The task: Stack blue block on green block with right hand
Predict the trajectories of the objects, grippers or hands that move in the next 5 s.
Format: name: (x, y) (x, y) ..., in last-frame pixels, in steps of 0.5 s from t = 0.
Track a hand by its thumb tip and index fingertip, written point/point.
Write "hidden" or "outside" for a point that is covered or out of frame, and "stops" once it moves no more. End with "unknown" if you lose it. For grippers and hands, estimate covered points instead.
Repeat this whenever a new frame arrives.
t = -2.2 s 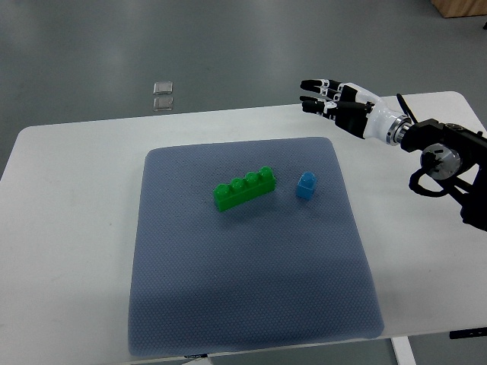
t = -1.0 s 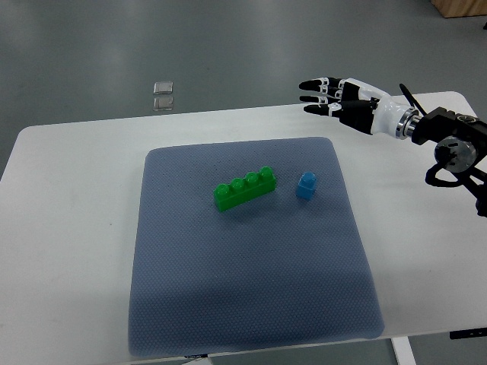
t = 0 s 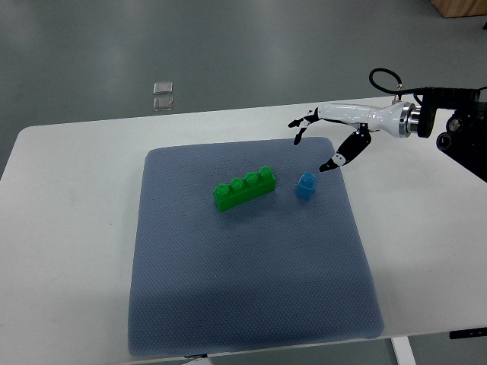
blue block: (306, 186) (306, 186) (306, 186) (306, 186) (306, 186) (305, 186) (306, 186) (307, 184) (304, 176) (281, 154) (252, 159)
white and black robot hand: (320, 170)/(295, 144) (317, 186)/(291, 165) (315, 189)/(291, 170) (313, 193)/(291, 175) (312, 196)/(292, 181) (312, 194)/(293, 182) (312, 193)/(294, 182) (312, 190)/(295, 180) (308, 182)/(292, 173) (285, 161)/(269, 152) (257, 166)/(239, 158)

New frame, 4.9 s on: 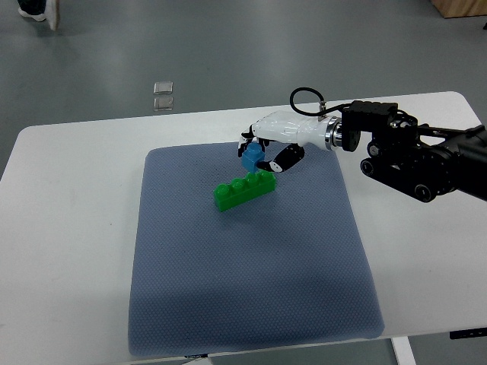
blue block: (253, 157) (252, 166) (256, 172) (255, 175) (253, 179) (255, 178) (257, 175) (255, 174) stops
white and black robot hand: (257, 164)/(240, 156) (256, 172)/(238, 164) (260, 178)/(243, 170) (260, 182)/(242, 174) (257, 186)/(239, 179) (258, 186)/(241, 178) (264, 189)/(242, 177) (263, 191)/(240, 177) (266, 195)/(238, 176) stops

